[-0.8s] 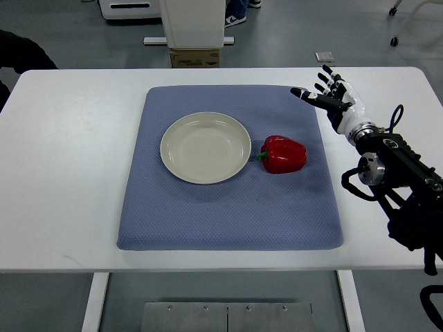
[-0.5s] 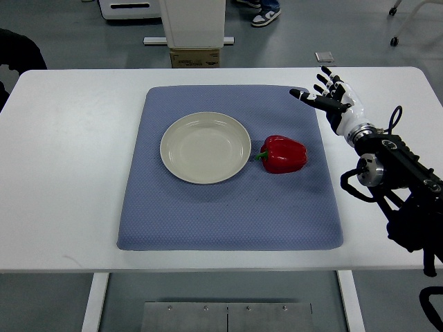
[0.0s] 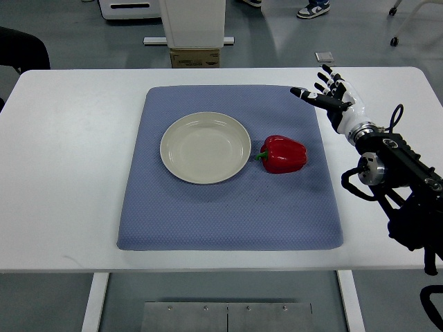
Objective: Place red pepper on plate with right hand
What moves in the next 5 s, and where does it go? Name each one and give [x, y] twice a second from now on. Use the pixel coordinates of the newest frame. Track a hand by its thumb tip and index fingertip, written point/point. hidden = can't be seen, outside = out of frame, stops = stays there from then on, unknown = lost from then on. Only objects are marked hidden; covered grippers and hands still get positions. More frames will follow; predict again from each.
red bell pepper: [283, 154] [283, 154] [283, 154] [283, 154] [283, 154] [283, 154] [283, 154] [283, 154] [283, 154] [282, 153] [264, 143]
right robot hand: [291, 90]/[323, 66] [291, 87]/[324, 62] [300, 78]/[332, 54] [294, 86]/[326, 61] [286, 93]/[317, 66] [280, 102]/[305, 67] [277, 122]/[286, 75] [269, 151]/[262, 96] [272, 166]/[256, 115] [278, 173]/[262, 130] [260, 161]/[247, 120]

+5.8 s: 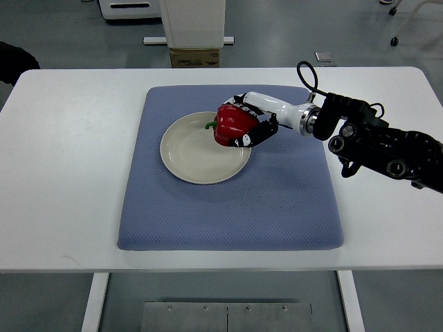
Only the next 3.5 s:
red bell pepper: [235, 126] [201, 136] [205, 140] [207, 145] [210, 145] stops
right robot hand: [230, 143]/[224, 104] [195, 153]/[189, 115] [199, 157]/[194, 119] [200, 162]/[196, 123] [203, 165]/[196, 114] [194, 140]/[195, 83] [237, 103]/[256, 61] [272, 86]/[302, 61]

